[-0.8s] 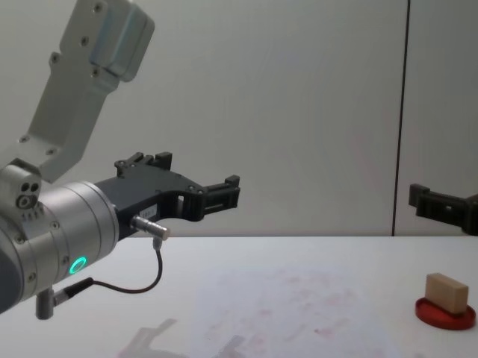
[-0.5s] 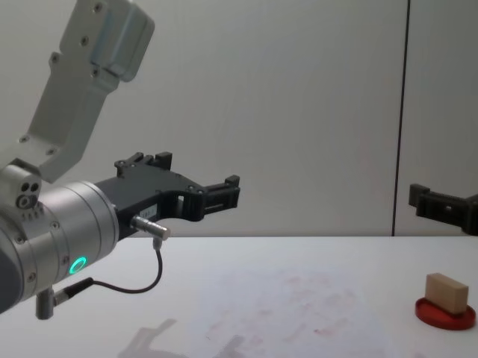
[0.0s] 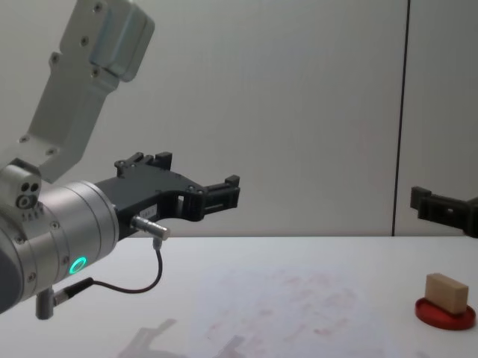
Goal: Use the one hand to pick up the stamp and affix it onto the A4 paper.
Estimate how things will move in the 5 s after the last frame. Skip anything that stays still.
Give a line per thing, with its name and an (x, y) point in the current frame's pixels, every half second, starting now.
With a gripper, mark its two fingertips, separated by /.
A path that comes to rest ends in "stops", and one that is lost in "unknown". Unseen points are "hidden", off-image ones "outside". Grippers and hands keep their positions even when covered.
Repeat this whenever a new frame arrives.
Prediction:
wooden block stamp: (447, 294) (447, 294) (447, 294) (447, 294) (447, 294) (447, 294) (446, 294) (443, 291) (425, 262) (377, 245) (335, 261)
robot's right gripper: (412, 198)/(477, 186) (427, 225)/outside (435, 245)/outside (428, 259)/outside (424, 273)/outside (417, 285)/(472, 275) (420, 291)/(459, 284) (434, 290)/(447, 288) (423, 258)/(436, 255) (369, 234)/(381, 231) (322, 259)/(334, 255)

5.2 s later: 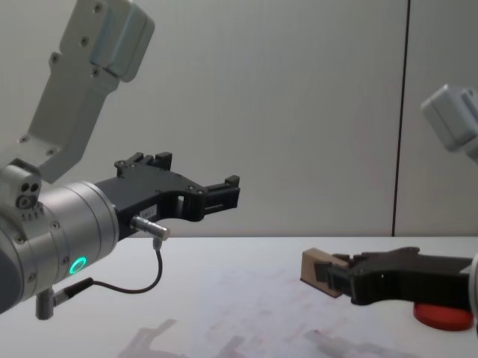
wooden block stamp: (324, 273) (326, 300) (329, 324) (332, 341) (335, 344) (343, 328) (375, 277) (410, 263) (423, 273) (435, 283) (445, 291)
robot's right gripper: (317, 270)/(329, 265) (317, 298)/(329, 292) (320, 323)/(332, 317) (324, 343)/(336, 336) (325, 348)/(337, 341) (332, 326)/(343, 320) (368, 272)/(379, 268) (406, 257)/(418, 254) (428, 261)/(440, 257) (432, 279)/(443, 276) (437, 288)/(448, 285)

